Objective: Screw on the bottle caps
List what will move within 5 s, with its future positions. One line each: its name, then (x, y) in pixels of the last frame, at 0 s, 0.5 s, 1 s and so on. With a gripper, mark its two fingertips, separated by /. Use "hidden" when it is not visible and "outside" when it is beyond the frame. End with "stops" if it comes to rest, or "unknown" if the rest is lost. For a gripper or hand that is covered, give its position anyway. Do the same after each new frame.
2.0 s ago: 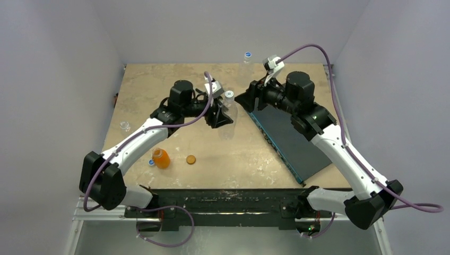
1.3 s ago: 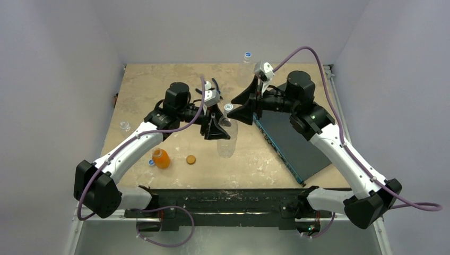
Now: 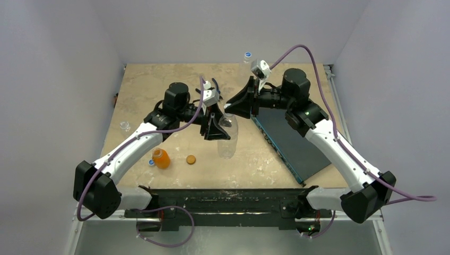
clear plastic bottle: (227, 134) (228, 125) (229, 116) (230, 110) (231, 109) (231, 112) (229, 124) (227, 132) (226, 136) stops
white bottle cap: (228, 106) (229, 98) hidden hidden hidden (233, 91) (231, 100) (228, 108) (227, 111) stops
robot's left gripper: (231, 126)/(231, 136) (230, 116)/(233, 126) (227, 106)/(233, 114) (227, 100)/(234, 108) (229, 100)/(236, 108) (230, 101)/(236, 110) (231, 116)/(234, 127) (230, 127)/(230, 138) stops
robot's right gripper: (225, 109)/(227, 103) (226, 101)/(229, 96) (222, 91)/(228, 88) (225, 85)/(232, 83) (226, 84)/(236, 83) (224, 89)/(242, 84) (233, 103)/(242, 91) (234, 119)/(234, 102) (233, 118)/(229, 102) (229, 119)/(226, 107) (227, 116)/(225, 106)

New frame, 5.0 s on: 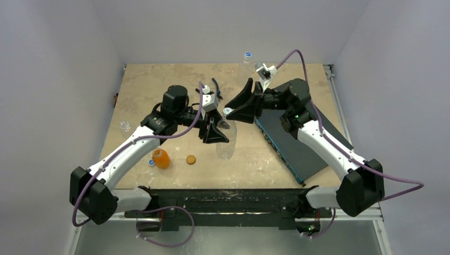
clear plastic bottle: (226, 136) (226, 136) (230, 123) (233, 114) (233, 111) (230, 109) (226, 111) (223, 119) (221, 127) stops
white bottle cap: (227, 111) (227, 111) (227, 97) hidden hidden hidden hidden (233, 110) hidden hidden hidden
robot's left gripper: (230, 128)/(229, 139) (230, 128)/(230, 139) (230, 114)/(234, 124) (231, 104)/(238, 113) (231, 104)/(237, 113) (228, 101)/(234, 111) (226, 103)/(232, 113) (217, 111)/(224, 121) (222, 121)/(226, 130) (222, 118)/(227, 128) (220, 116)/(225, 126)
robot's right gripper: (227, 116)/(225, 107) (225, 115)/(224, 110) (223, 102)/(226, 97) (224, 91)/(230, 88) (222, 94)/(230, 88) (220, 98)/(237, 86) (228, 109)/(241, 93) (231, 99)/(245, 94) (220, 106)/(233, 98) (218, 111)/(228, 106) (220, 105)/(225, 103)

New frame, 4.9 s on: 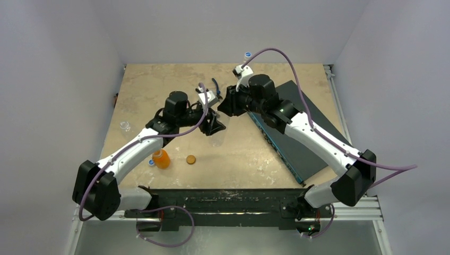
clear plastic bottle: (220, 127) (219, 120) (219, 111) (217, 106) (211, 101) (196, 92) (196, 93) (198, 100) (202, 118) (202, 127) (198, 127)
white bottle cap: hidden hidden (235, 103) (235, 103) (235, 103) (235, 103) hidden hidden (215, 110) (216, 118) (218, 134)
robot's left gripper: (220, 117)/(225, 126) (218, 111)/(225, 123) (215, 109)/(226, 125) (215, 106)/(224, 118) (204, 106)/(212, 113) (189, 101)/(198, 107) (189, 102)/(198, 108) (191, 107)/(200, 111) (200, 131)/(209, 133) (201, 134)/(209, 136) (193, 132)/(202, 132)
robot's right gripper: (220, 106)/(225, 104) (221, 100)/(226, 99) (224, 93)/(229, 92) (224, 87)/(229, 87) (229, 80)/(247, 80) (231, 96)/(239, 95) (230, 102)/(235, 101) (229, 107)/(229, 107) (219, 108)/(219, 108) (211, 111)/(211, 111) (217, 133)/(218, 133)

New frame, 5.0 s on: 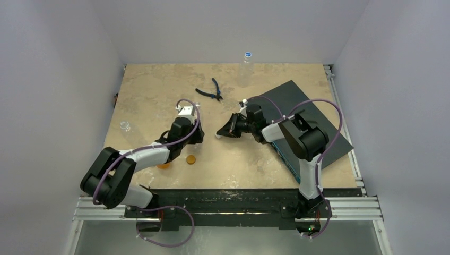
clear plastic bottle: (198, 127) (204, 126) (209, 126) (210, 126) (209, 125) (208, 121) (206, 118) stops
white bottle cap: (218, 136) (219, 136) (221, 135) (227, 149) (231, 162) (230, 170) hidden hidden hidden hidden hidden
robot's left gripper: (194, 133)/(203, 133) (204, 132)/(213, 132) (207, 132)/(216, 132) (208, 132)/(216, 132) (208, 132)/(216, 133) (205, 130)/(213, 131) (200, 114)/(209, 118) (203, 123)/(209, 129) stops
robot's right gripper: (217, 132)/(218, 133) (218, 133)/(220, 134) (222, 131)/(223, 132) (226, 131)/(228, 132) (231, 133)/(234, 134) (227, 151)/(241, 150) (228, 167)/(239, 163) (226, 168)/(235, 164) (223, 169)/(231, 165) (223, 168)/(231, 164) (223, 172)/(230, 168)

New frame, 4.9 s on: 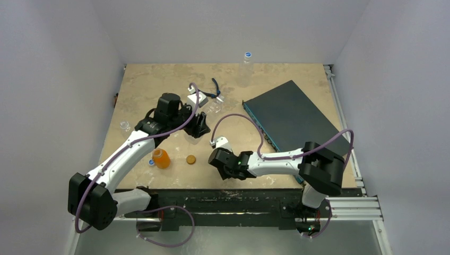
clear plastic bottle: (206, 118) (206, 118) (207, 119) (211, 121) (214, 124) (216, 125) (216, 129) (216, 134) (217, 135) (218, 133) (220, 133)
white bottle cap: hidden hidden hidden hidden (242, 110) (237, 112) (232, 116) (232, 122) stops
robot's left gripper: (203, 123)/(210, 129) (203, 124)/(210, 130) (204, 124)/(210, 131) (206, 131)/(211, 139) (206, 129)/(211, 138) (210, 129)/(214, 139) (211, 131)/(215, 141) (213, 136)/(216, 146) (213, 138)/(216, 147) (210, 132)/(215, 142) (210, 131)/(216, 140)
robot's right gripper: (223, 171)/(230, 167) (220, 171)/(229, 166) (222, 168)/(227, 165) (241, 119)/(246, 119) (242, 111)/(244, 110) (238, 113)/(239, 112) (235, 115)/(236, 114) (235, 121)/(237, 119) stops

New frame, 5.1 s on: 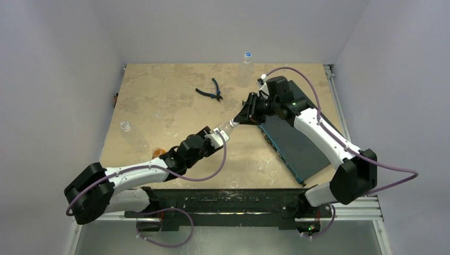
clear plastic bottle: (221, 133) (221, 133) (222, 132) (224, 130) (231, 132) (229, 139) (228, 144) (227, 147) (227, 147) (228, 138) (228, 132)
white bottle cap: (233, 123) (233, 123) (234, 122) (234, 118) (242, 120) (240, 127) (239, 133) (240, 136) (239, 136) (237, 128) (235, 122)
robot's left gripper: (210, 131)/(216, 139) (212, 131)/(219, 138) (215, 130)/(222, 138) (219, 126)/(227, 133) (227, 131)/(234, 140) (229, 140)/(233, 149) (229, 147)/(232, 157) (229, 148)/(233, 158) (229, 148)/(232, 158) (226, 138)/(232, 147) (219, 130)/(226, 137)
robot's right gripper: (234, 121)/(238, 123) (233, 121)/(238, 123) (234, 119)/(239, 121) (230, 115)/(246, 122) (237, 105)/(256, 104) (238, 120)/(249, 111) (240, 134)/(248, 123) (239, 133)/(246, 124) (238, 133)/(243, 127) (236, 126)/(241, 123) (232, 119)/(238, 119)

